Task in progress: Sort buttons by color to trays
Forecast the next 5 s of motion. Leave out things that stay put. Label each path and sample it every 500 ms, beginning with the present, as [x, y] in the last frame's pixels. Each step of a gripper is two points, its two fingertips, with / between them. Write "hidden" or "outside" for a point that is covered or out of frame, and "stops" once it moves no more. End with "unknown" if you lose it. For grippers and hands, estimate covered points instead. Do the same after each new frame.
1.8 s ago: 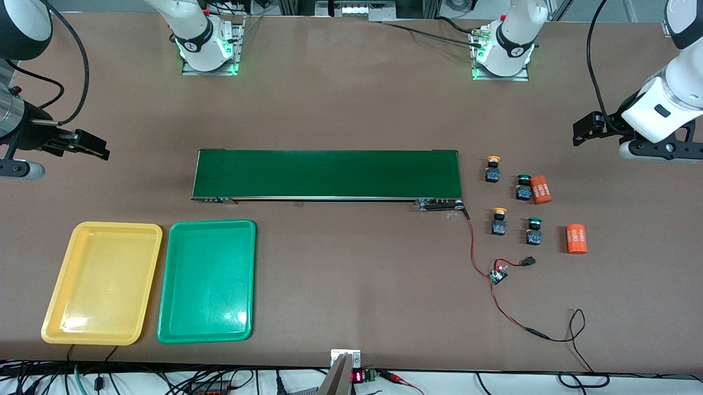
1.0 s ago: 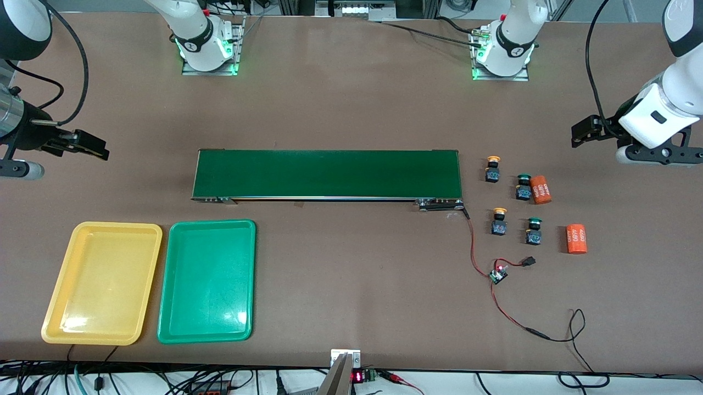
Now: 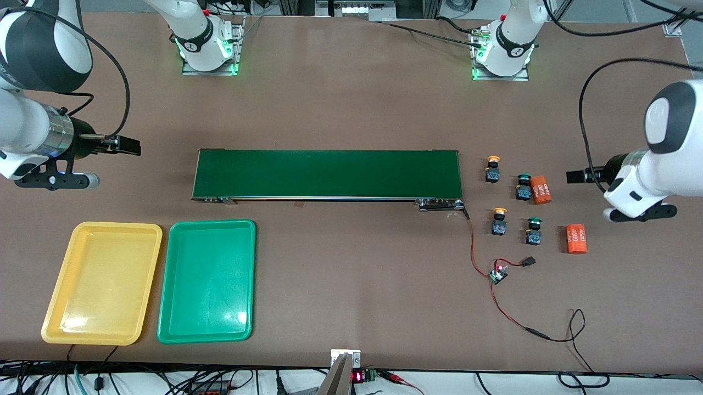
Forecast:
orange cylinder: [540, 189] [540, 189] [540, 189] [542, 189] [545, 189] [553, 191] [533, 184] hidden hidden [423, 173] [420, 172]
robot's left gripper: [570, 177]/[606, 173] [558, 195]/[589, 191] [536, 197]/[564, 194] [536, 197]/[562, 193] [537, 196]/[553, 193] [545, 198]/[560, 196] [531, 190]/[548, 192] [461, 171]/[475, 181] [421, 165]/[426, 180] [424, 166]/[425, 188] [440, 155]/[448, 186]

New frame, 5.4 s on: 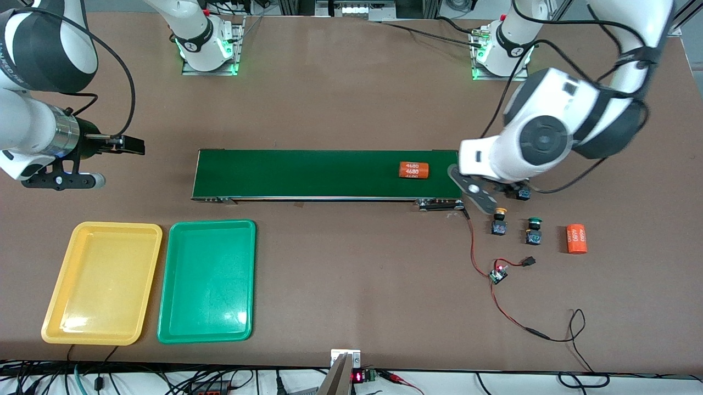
orange cylinder: [413, 170] [406, 171] [400, 171] [393, 171] [386, 171] [379, 171] [373, 171] [365, 171] [358, 171] [352, 171] [346, 171]
orange cylinder: [576, 238] [576, 238] [576, 238] [576, 238] [576, 239] [581, 240] [545, 233] [482, 208] [445, 186] [428, 171] [419, 165]
robot's left gripper: [470, 160]/[495, 186] [523, 185]/[559, 195] [578, 224]/[614, 226] [570, 239]/[602, 244] [561, 238]/[589, 243] [574, 242]/[590, 245] [545, 227]/[561, 233] [482, 198]/[492, 213] [433, 164]/[436, 180] [431, 163]/[434, 183] [449, 159]/[461, 189]

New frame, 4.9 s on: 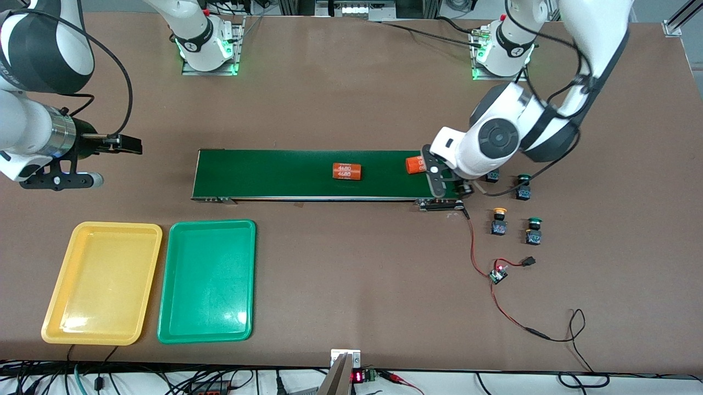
orange cylinder: [347, 171] [341, 171] [334, 171] [328, 171] [321, 171] [314, 171] [308, 171] [302, 171] [296, 171] [289, 171] [283, 171]
orange cylinder: [420, 165] [415, 167] [411, 174] [404, 172] [396, 170] [390, 170] [384, 171] [377, 171] [373, 171] [366, 171] [359, 171]
green push button: [534, 232] [534, 232] [534, 232] [534, 232] [534, 232] [523, 221] [502, 199] [448, 180] [432, 174] [429, 175] [425, 176]
robot's left gripper: [445, 159]/[453, 189] [508, 182]/[534, 205] [542, 206]/[576, 212] [529, 230]/[560, 234] [520, 231]/[543, 235] [530, 233]/[543, 236] [496, 202]/[510, 204] [443, 182]/[457, 182] [427, 177]/[442, 177] [426, 180]/[455, 178] [489, 198]/[520, 191]
robot's right gripper: [100, 150]/[139, 150] [99, 150]/[138, 150] [99, 150]/[138, 150] [100, 150]/[139, 150] [105, 152]/[143, 152] [126, 144]/[162, 143] [156, 140]/[191, 139] [162, 140]/[198, 139] stops

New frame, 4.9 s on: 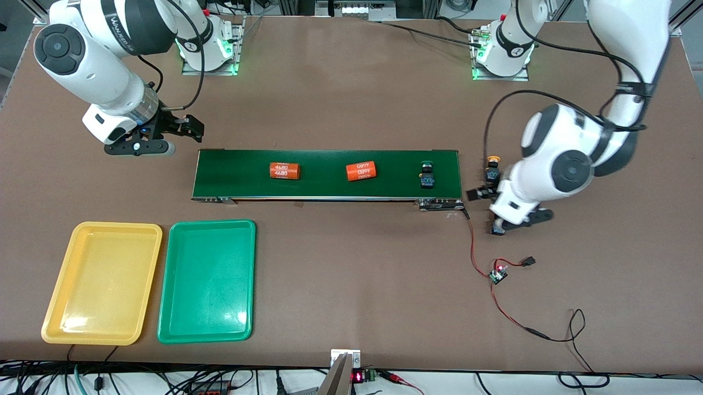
orange cylinder: [285, 171] [278, 171] [271, 170] [265, 170] [258, 170] [251, 170] [245, 170] [238, 170] [232, 170] [226, 170] [219, 170]
orange cylinder: [360, 171] [355, 171] [348, 171] [342, 171] [335, 171] [328, 171] [321, 171] [315, 171] [308, 171] [302, 170] [295, 170]
green push button: [426, 176] [421, 176] [413, 176] [407, 175] [400, 175] [394, 174] [387, 174] [381, 174] [374, 174] [368, 174] [362, 174]
green push button: hidden [524, 188] [524, 188] [517, 185] [509, 182] [491, 179] [441, 176] [438, 176] [434, 176] [428, 176] [422, 176]
robot's left gripper: [470, 195]/[501, 187] [524, 195]/[555, 194] [512, 195]/[541, 197] [509, 192]/[534, 194] [520, 194]/[533, 195] [477, 186]/[491, 187] [437, 182]/[450, 183] [434, 186]/[460, 187] [486, 208]/[517, 207] [502, 227]/[532, 228] [481, 230]/[508, 232]

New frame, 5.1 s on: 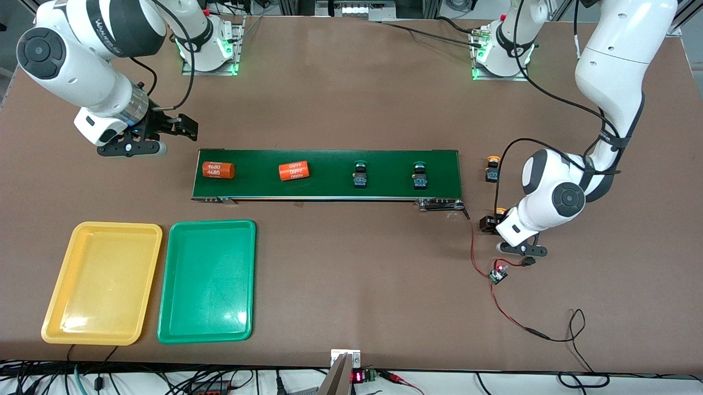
orange cylinder: [218, 170] [212, 170] [205, 170] [199, 170] [189, 171] [169, 169] stops
orange cylinder: [293, 170] [287, 170] [281, 170] [275, 170] [268, 170] [262, 170] [256, 170] [249, 170] [243, 170] [236, 170] [230, 170]
green push button: [360, 174] [353, 174] [347, 174] [341, 174] [334, 174] [328, 174] [323, 174] [316, 174] [276, 198] [237, 227] [222, 247]
green push button: [420, 176] [413, 176] [407, 176] [401, 176] [395, 176] [389, 176] [382, 176] [374, 176] [368, 176] [362, 176] [355, 176]
yellow push button: [499, 222] [508, 215] [494, 198] [456, 178] [441, 175] [435, 176] [429, 176] [422, 176] [416, 176] [409, 175] [402, 174]
robot's left gripper: [483, 229]/[507, 232] [498, 226]/[511, 227] [479, 204]/[492, 205] [448, 186]/[461, 186] [434, 183]/[447, 183] [440, 183]/[471, 181] [488, 185]/[521, 184] [486, 183]/[516, 184] [476, 178]/[502, 179] [491, 175]/[503, 175] [489, 184]/[502, 185]
robot's right gripper: [159, 140]/[193, 138] [177, 137]/[212, 136] [244, 141]/[276, 144] [283, 149]/[314, 150] [291, 152]/[322, 153] [299, 159]/[330, 161] [306, 168]/[335, 170] [307, 178]/[321, 180] [277, 208]/[291, 209] [223, 240]/[237, 240] [212, 251]/[225, 251]

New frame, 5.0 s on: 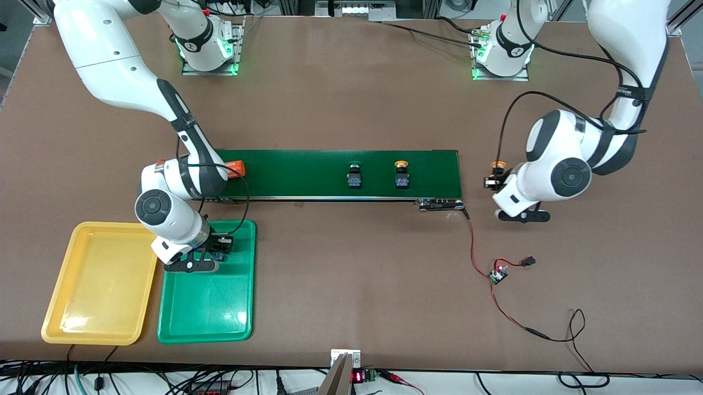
orange cylinder: [230, 170] [223, 170] hidden [208, 170] [202, 170] [195, 170] [178, 185] [167, 200] [170, 209] [172, 212] [172, 214]
green push button: [355, 176] [347, 176] [341, 176] [334, 176] [327, 176] [321, 176] [314, 176] [294, 186] [259, 207] [176, 232] [168, 248]
yellow push button: [402, 174] [394, 174] [388, 174] [381, 174] [375, 174] [369, 174] [363, 174] [356, 174] [350, 174] [345, 174] [338, 174]
yellow push button: [498, 176] [455, 181] [447, 182] [442, 182] [435, 182] [429, 182] [423, 182] [417, 182] [411, 182] [405, 182] [399, 182]
robot's left gripper: [489, 184]/[502, 185] [450, 190]/[463, 189] [440, 189]/[461, 187] [453, 194]/[484, 191] [524, 199]/[559, 201] [566, 168]/[604, 167] [576, 138]/[619, 138] [579, 145]/[622, 146] stops
robot's right gripper: [212, 251]/[225, 251] [207, 249]/[237, 249] [243, 196]/[274, 199] [285, 164]/[316, 167] [292, 164]/[322, 166] [298, 170]/[327, 172] [295, 182]/[321, 183] [298, 191]/[311, 192] [255, 217]/[269, 218] [171, 243]/[185, 242] [164, 260]/[177, 257]

